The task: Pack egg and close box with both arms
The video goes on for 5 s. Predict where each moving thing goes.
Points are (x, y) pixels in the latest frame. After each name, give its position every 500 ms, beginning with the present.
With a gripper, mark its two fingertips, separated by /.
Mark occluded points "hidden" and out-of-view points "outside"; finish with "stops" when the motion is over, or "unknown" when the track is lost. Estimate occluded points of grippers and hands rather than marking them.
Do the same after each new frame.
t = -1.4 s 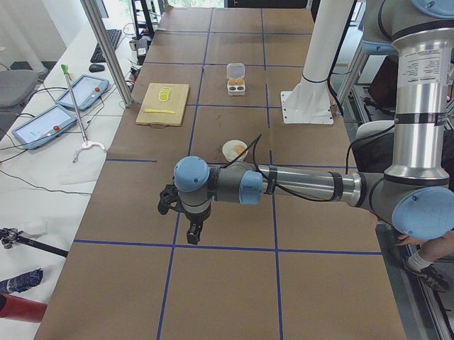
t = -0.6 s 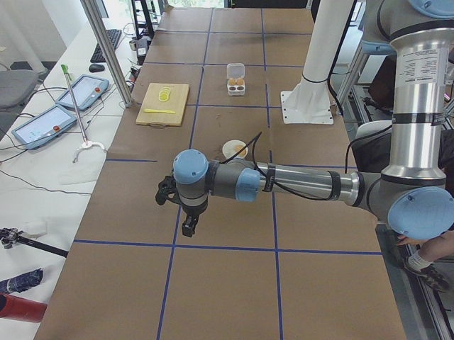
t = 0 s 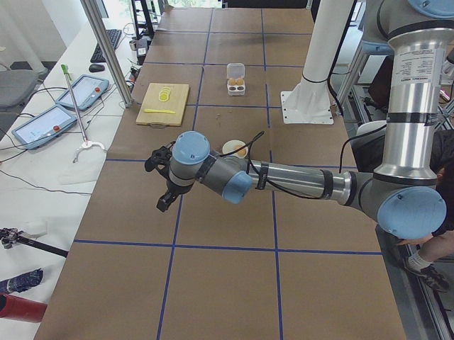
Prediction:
robot's left gripper: (166, 207)/(183, 188) (156, 190)/(176, 174) (176, 168)/(189, 150) (204, 156)/(211, 139) (218, 152)/(223, 137) (226, 150)/(230, 136) (230, 151)/(234, 138) (233, 153)/(237, 141) (235, 156)/(239, 144) stops

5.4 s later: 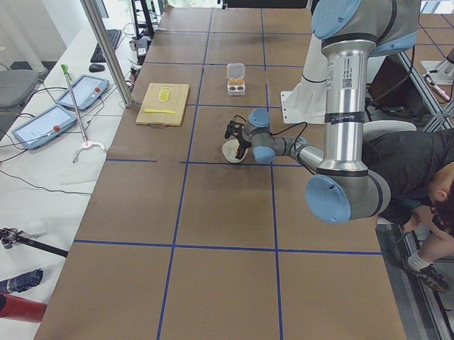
brown egg: (239, 151) (238, 150) (238, 149) (230, 126) (222, 103) (217, 83) (225, 77) (230, 76) (234, 77) (237, 78) (239, 79)
robot's left gripper: (237, 157)/(241, 147) (237, 156)/(241, 147) (233, 153)/(237, 145) (221, 139)/(226, 130) (210, 111)/(214, 102) (216, 86)/(221, 78) (224, 80)/(229, 72) (230, 80)/(234, 72) (233, 82)/(238, 74) (235, 84)/(240, 77) (238, 84)/(242, 77)

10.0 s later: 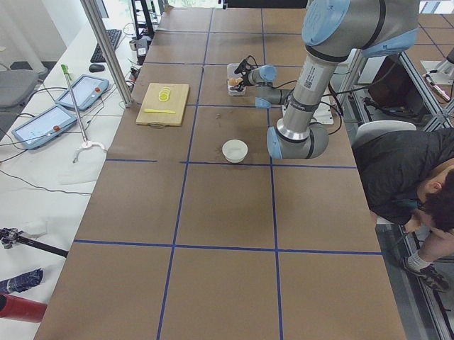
robot's left gripper: (237, 86)/(243, 78) (240, 86)/(247, 78) (238, 86)/(245, 77) (235, 86)/(243, 77) (234, 87)/(245, 79) (234, 88)/(245, 80) (233, 88)/(243, 81) (233, 87)/(243, 80) (233, 90)/(244, 82) (231, 90)/(241, 83) (227, 90)/(237, 83)

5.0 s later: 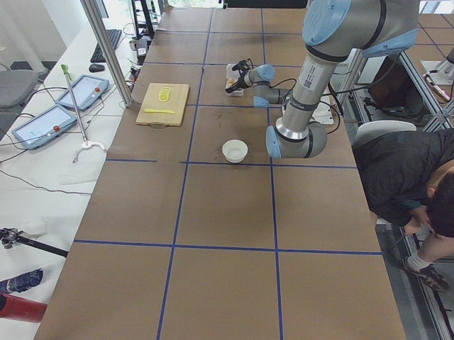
robot's left gripper: (227, 90)/(237, 83) (224, 84)/(235, 76) (210, 84)/(222, 76) (185, 106)/(198, 97) (158, 169)/(174, 157) (166, 236)/(179, 214) (180, 253)/(189, 227) stops
robot's right gripper: (225, 9)/(221, 4) (225, 9)/(221, 4) (224, 8)/(221, 3) (221, 7)/(219, 2) (221, 12)/(220, 8) (223, 20)/(223, 16) (226, 38)/(227, 33) (235, 57)/(235, 50) (242, 71)/(242, 65) (237, 75)/(238, 69) (226, 62)/(227, 54)

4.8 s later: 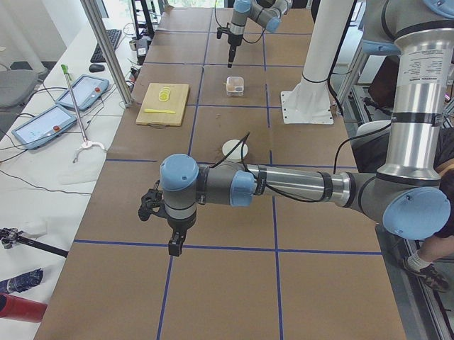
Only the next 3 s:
robot's right gripper: (230, 67)/(231, 60) (221, 45)/(220, 38) (222, 18)/(219, 11) (233, 7)/outside stops

